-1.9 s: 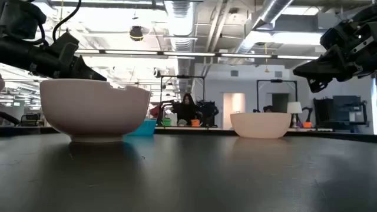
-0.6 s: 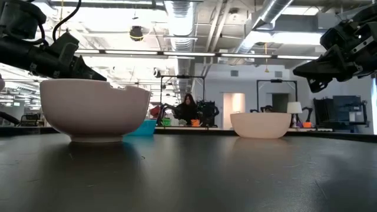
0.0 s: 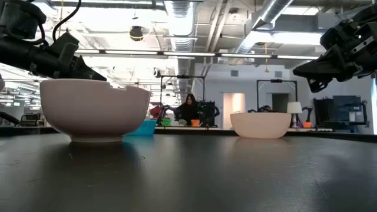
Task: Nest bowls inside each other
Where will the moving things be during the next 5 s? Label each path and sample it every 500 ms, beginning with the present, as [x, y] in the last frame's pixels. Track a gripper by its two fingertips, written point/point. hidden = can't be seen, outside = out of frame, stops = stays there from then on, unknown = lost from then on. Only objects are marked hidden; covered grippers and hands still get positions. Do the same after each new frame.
peach bowl: [261, 125] [261, 125] [261, 125] [261, 125] [261, 125] [261, 125] [254, 124] [228, 105] [155, 61] [102, 56] [98, 83]
left gripper: [107, 79]/[107, 80] [107, 79]/[107, 80] [108, 77]/[101, 88] [108, 63]/[105, 74] [108, 84]/[94, 90] [110, 92]/[94, 99] [107, 94]/[98, 99] [106, 95]/[100, 99] [103, 96]/[98, 99] [94, 96]/[90, 99] [88, 96]/[85, 99]
right gripper: [293, 71]/[293, 73] [293, 71]/[293, 73] [293, 71]/[293, 73] [291, 40]/[292, 42] [275, 37]/[277, 68] [275, 105]/[290, 107] [271, 115]/[278, 117] [248, 107]/[251, 109] [181, 76]/[184, 79] [139, 75]/[142, 78] [138, 88]/[143, 92]

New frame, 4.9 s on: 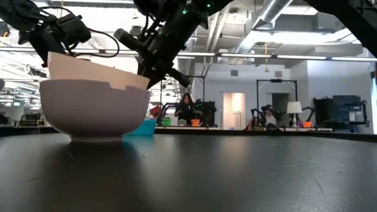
peach bowl: [97, 79] [99, 98] [100, 99] [100, 99] [100, 95] stops
left gripper: [88, 96]/[85, 99] [88, 96]/[85, 99] [88, 96]/[85, 99] [88, 96]/[85, 99] [89, 96]/[84, 99] [92, 89]/[82, 92] [82, 57]/[69, 59] [34, 15]/[27, 15] outside outside outside
right gripper: [140, 90]/[143, 92] [130, 84]/[147, 91] [123, 62]/[133, 74] [128, 81]/[131, 82] [116, 61]/[119, 64] [114, 51]/[116, 55] [157, 38]/[159, 41] [210, 17]/[213, 20] [217, 54]/[221, 57] [203, 49]/[206, 53] [195, 49]/[198, 53]

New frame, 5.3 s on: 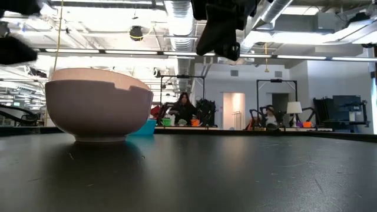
grey-white bowl: hidden [101, 21] [97, 57] [98, 78] [101, 89] [101, 91] stops
left gripper: outside [80, 21]/[77, 22] [95, 58]/[91, 59] [101, 77]/[98, 78] [103, 88]/[100, 89] [104, 90]/[96, 91] [106, 83]/[89, 84] [114, 68]/[99, 68] [126, 59]/[143, 57] [135, 51]/[157, 43] [138, 46]/[166, 33]
right gripper: [196, 51]/[200, 55] [198, 52]/[201, 56] [198, 50]/[202, 55] [198, 51]/[202, 55] [198, 52]/[202, 56] [198, 52]/[201, 56] [198, 52]/[201, 56] [208, 52]/[212, 56] [238, 53]/[245, 58] [318, 23]/[324, 24] outside

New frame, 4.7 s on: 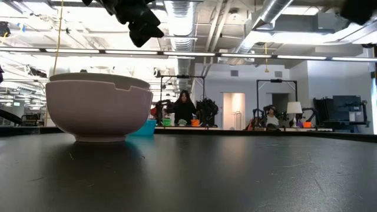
orange waffle bowl with blue rim: hidden hidden hidden hidden [156, 27] [105, 56] [103, 79] hidden hidden hidden hidden
left gripper: [138, 47]/[164, 35] [138, 45]/[168, 32] [135, 37]/[168, 19] [125, 37]/[141, 25] [114, 39]/[117, 31] [103, 43]/[105, 37] [103, 46]/[106, 38] [103, 46]/[106, 38] [100, 49]/[103, 41] [116, 91]/[110, 91] [127, 116]/[116, 117]
right gripper: outside outside outside outside [178, 35]/[182, 39] [125, 67]/[129, 70] [124, 87]/[128, 90] [121, 90]/[132, 96] [139, 71]/[150, 80] [169, 13]/[179, 25] [189, 4]/[197, 17]

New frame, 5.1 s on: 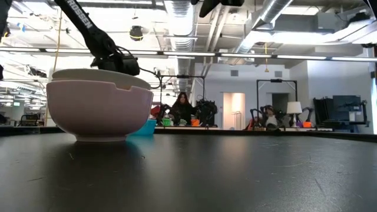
small teal bowl: [139, 127] [132, 125] [116, 66] [107, 58] [104, 74] hidden hidden hidden hidden hidden hidden
left gripper: [129, 120]/[117, 120] [120, 120]/[117, 120] [104, 64]/[101, 65] [95, 60]/[92, 61] [94, 76]/[89, 76] [97, 71]/[89, 68] [100, 67]/[88, 60] [96, 32]/[88, 26] [97, 28]/[94, 29] [100, 35]/[100, 43] [101, 46]/[102, 56]
right gripper: [193, 5]/[200, 18] [197, 8]/[206, 19] [203, 15]/[210, 25] [200, 19]/[207, 26] [195, 18]/[202, 26] [196, 17]/[202, 25] [197, 15]/[202, 24] outside outside [279, 55]/[278, 62] [283, 64]/[284, 69]

